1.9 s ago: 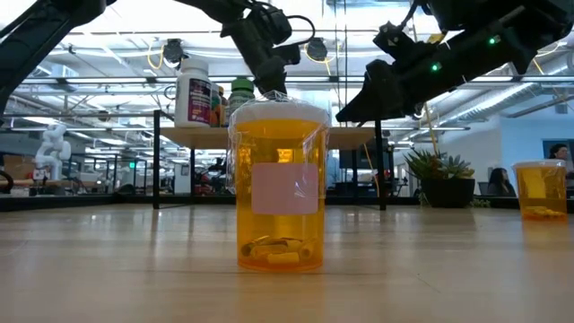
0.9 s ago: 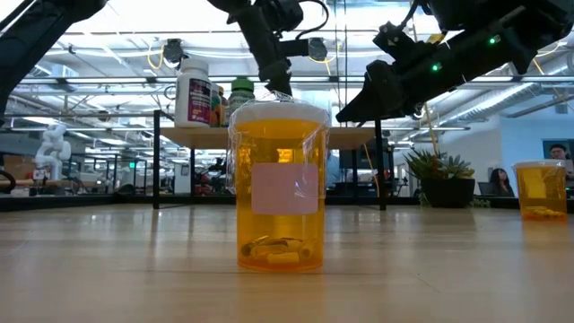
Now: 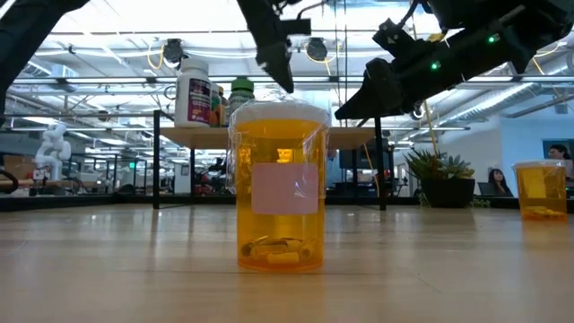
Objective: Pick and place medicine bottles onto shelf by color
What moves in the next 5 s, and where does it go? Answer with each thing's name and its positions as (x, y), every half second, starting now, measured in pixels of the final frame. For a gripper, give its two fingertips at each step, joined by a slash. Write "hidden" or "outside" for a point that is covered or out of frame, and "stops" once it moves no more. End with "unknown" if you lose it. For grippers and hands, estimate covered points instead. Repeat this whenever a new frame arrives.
amber pill bottle with pink label: (280, 186) (280, 186) (280, 186) (280, 186) (280, 186) (280, 186) (290, 78) (298, 56) (294, 78) (287, 110) (286, 112)
robot's left gripper: (292, 89)/(291, 94) (272, 30)/(272, 20) outside (303, 44)/outside (311, 147)/(271, 106) (301, 155)/(283, 129) (299, 70)/(297, 39) (302, 52)/(310, 45) (301, 80)/(309, 77) (291, 99)/(299, 97) (290, 102)/(300, 99)
robot's right gripper: (335, 117)/(349, 118) (326, 60)/(324, 85) (357, 41)/(344, 77) (375, 24)/(359, 67) (372, 32)/(358, 72) (372, 38)/(359, 76) (369, 56)/(360, 88) (363, 89)/(359, 110) (363, 114)/(362, 130) stops

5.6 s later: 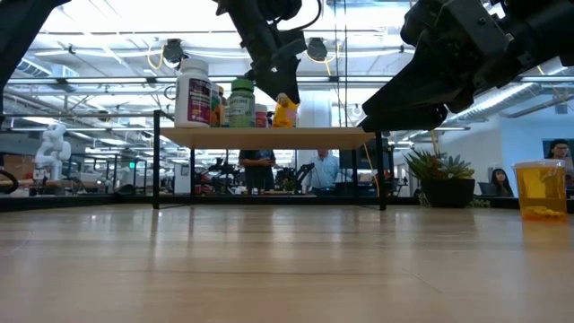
robot's left gripper: (287, 106)/(297, 103) (283, 108)/(298, 104) (282, 106)/(295, 105) (272, 55)/(286, 49) (166, 1)/outside outside outside outside outside outside (139, 89)/(148, 72)
robot's right gripper: (362, 112)/(362, 130) (362, 112)/(362, 130) (362, 112)/(362, 130) (348, 87)/(349, 105) (339, 66)/(339, 84) (322, 67)/(327, 82) (322, 64)/(326, 81) (324, 72)/(327, 88) (324, 72)/(327, 88) (325, 75)/(328, 90) (340, 111)/(347, 119)

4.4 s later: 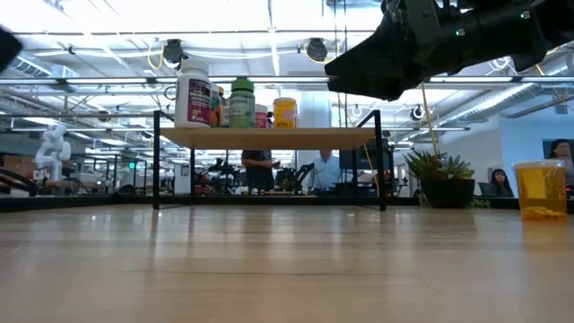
amber pill bottle with white cap: hidden (73, 104) (256, 56) (287, 69) (308, 69) (314, 48) (318, 36) (334, 54) (328, 93) (317, 109) (309, 117)
robot's left gripper: outside (79, 106)/(86, 91) (253, 57)/(261, 41) (298, 77)/(306, 70) (307, 70)/(314, 65) (316, 42)/(313, 36) (322, 27)/(317, 22) (328, 44)/(332, 42) (330, 84)/(336, 82) (312, 103)/(317, 102) (308, 108)/(314, 107)
robot's right gripper: (324, 72)/(327, 88) (332, 101)/(338, 111) (349, 121)/(357, 126) (344, 125)/(353, 126) (342, 126)/(354, 127) (346, 23)/(353, 35) (342, 37)/(347, 52) (345, 75)/(351, 89) (334, 71)/(335, 96) (334, 81)/(335, 103) (334, 80)/(335, 102)

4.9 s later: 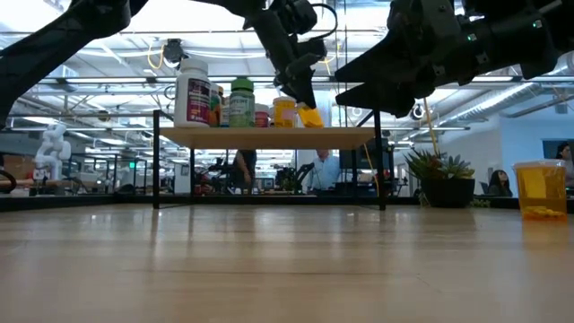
amber pill bottle with pink label: (284, 114) (284, 114) (284, 114) (284, 114) (284, 114) (285, 113) (285, 112) (277, 117) (291, 176) (299, 198) (303, 198)
amber pill bottle with white cap: (309, 117) (309, 116) (309, 116) (308, 118) (308, 118) (309, 119) (310, 119) (314, 127) stops
robot's left gripper: (308, 108)/(314, 107) (309, 108)/(315, 107) (309, 108)/(315, 107) (308, 108)/(316, 106) (306, 92)/(312, 93) (306, 83)/(308, 83) (303, 109)/(303, 109) (307, 102)/(307, 102) (299, 33)/(302, 31) (279, 52)/(278, 49) (253, 100)/(253, 100)
robot's right gripper: (333, 79)/(335, 102) (334, 81)/(335, 103) (334, 81)/(335, 103) (334, 81)/(335, 103) (335, 86)/(336, 107) (335, 86)/(337, 107) (335, 86)/(337, 107) (336, 86)/(337, 107) (337, 91)/(338, 110) (339, 112)/(345, 122) (329, 80)/(336, 73)

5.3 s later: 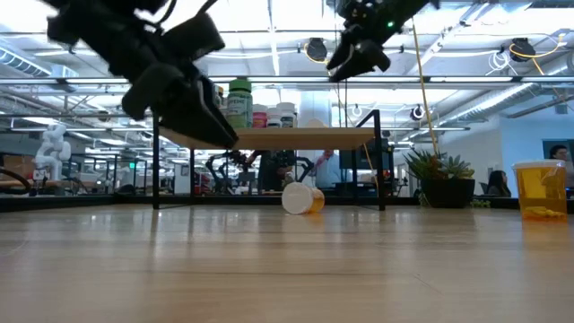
amber pill bottle with white cap: (314, 127) (313, 127) (311, 127) (311, 127) (313, 125) (321, 110) (326, 75) (328, 52) (327, 37) (321, 34) (313, 43)
robot's left gripper: (237, 139)/(233, 145) (229, 165)/(226, 174) (233, 168)/(231, 175) (233, 168)/(231, 175) (233, 168)/(231, 176) (239, 161)/(238, 167) (266, 90)/(270, 91) (301, 10)/(296, 3) (324, 16)/(316, 16) (324, 13)/(319, 10) (323, 17)/(323, 8)
robot's right gripper: (332, 81)/(328, 70) (324, 121)/(316, 112) (320, 130)/(311, 121) (315, 128)/(308, 121) (315, 139)/(307, 133) (319, 110)/(314, 111) (326, 72)/(314, 78) (324, 45)/(311, 50) (323, 22)/(310, 30) (320, 23)/(308, 31) (311, 33)/(305, 41)

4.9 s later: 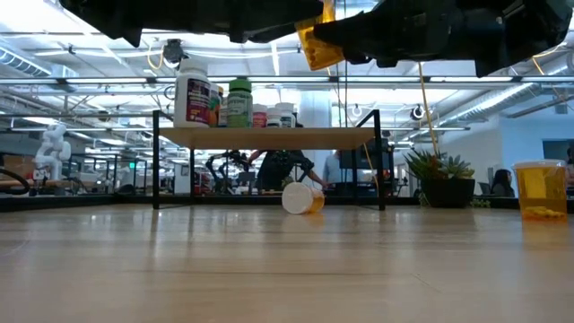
amber pill bottle with white cap: (317, 32) (300, 84) (289, 115) (287, 114) (288, 113) (291, 131) (296, 161) (300, 181) (304, 186) (309, 190) (309, 190)
robot's left gripper: (323, 16)/(323, 7) (319, 41)/(319, 37) (297, 105)/(292, 99) (301, 97)/(297, 90) (302, 95)/(298, 87) (301, 95)/(295, 83) (312, 159)/(307, 154) (306, 165)/(299, 160) (298, 163)/(289, 162) (292, 164)/(292, 170) (291, 166)/(291, 171)
robot's right gripper: (312, 32)/(305, 39) (313, 60)/(309, 70) (318, 83)/(316, 101) (303, 69)/(300, 82) (293, 78)/(290, 84) (295, 84)/(292, 88) (305, 147)/(301, 147) (310, 159)/(307, 158) (312, 161)/(309, 161) (306, 156)/(302, 159) (300, 165)/(297, 168)

